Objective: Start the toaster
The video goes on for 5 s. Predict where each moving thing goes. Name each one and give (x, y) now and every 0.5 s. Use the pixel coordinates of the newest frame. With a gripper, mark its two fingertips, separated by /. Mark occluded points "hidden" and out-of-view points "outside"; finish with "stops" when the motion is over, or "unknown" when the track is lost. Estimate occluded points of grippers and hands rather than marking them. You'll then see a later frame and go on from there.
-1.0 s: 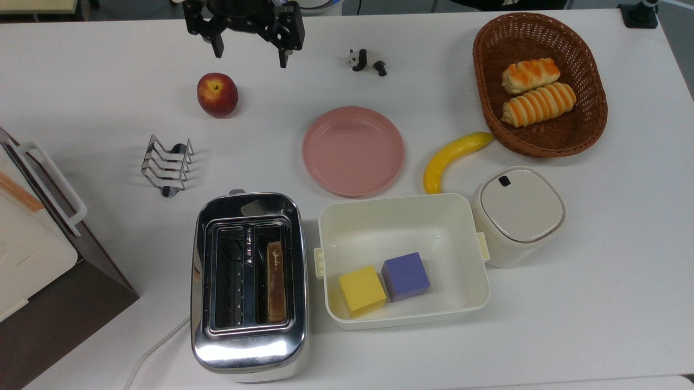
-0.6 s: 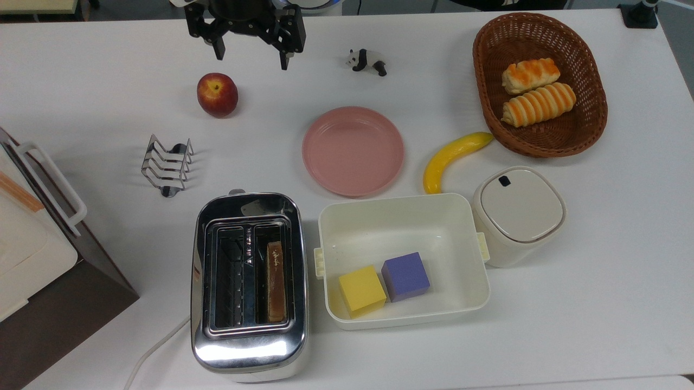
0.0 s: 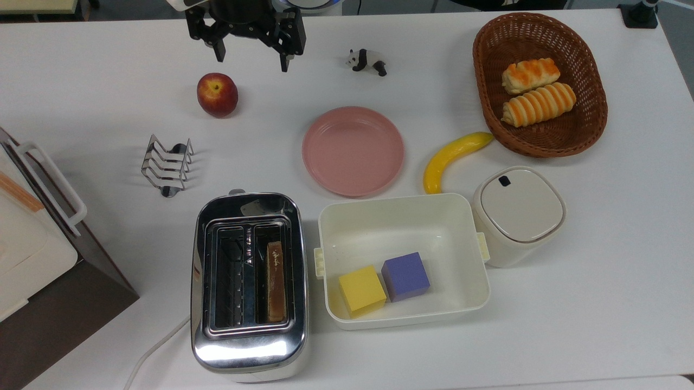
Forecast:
gripper: (225, 59)/(283, 68) (226, 61)/(282, 70) (224, 78)/(280, 87) (231, 138)/(292, 145) (239, 165)/(291, 172) (265, 182)/(266, 182) (246, 193)/(246, 193) (237, 198)/(238, 198) (241, 206)/(241, 206) (236, 207)/(237, 207) (228, 161)/(230, 161)

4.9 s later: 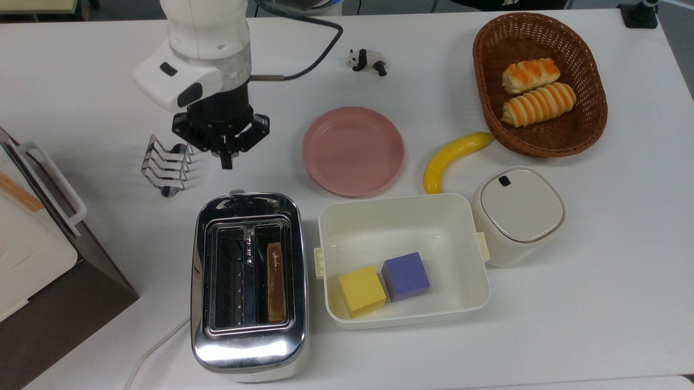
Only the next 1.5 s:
gripper: (228, 165)/(228, 165) (228, 113)/(269, 114) (229, 95)/(287, 100) (224, 69)/(283, 74)

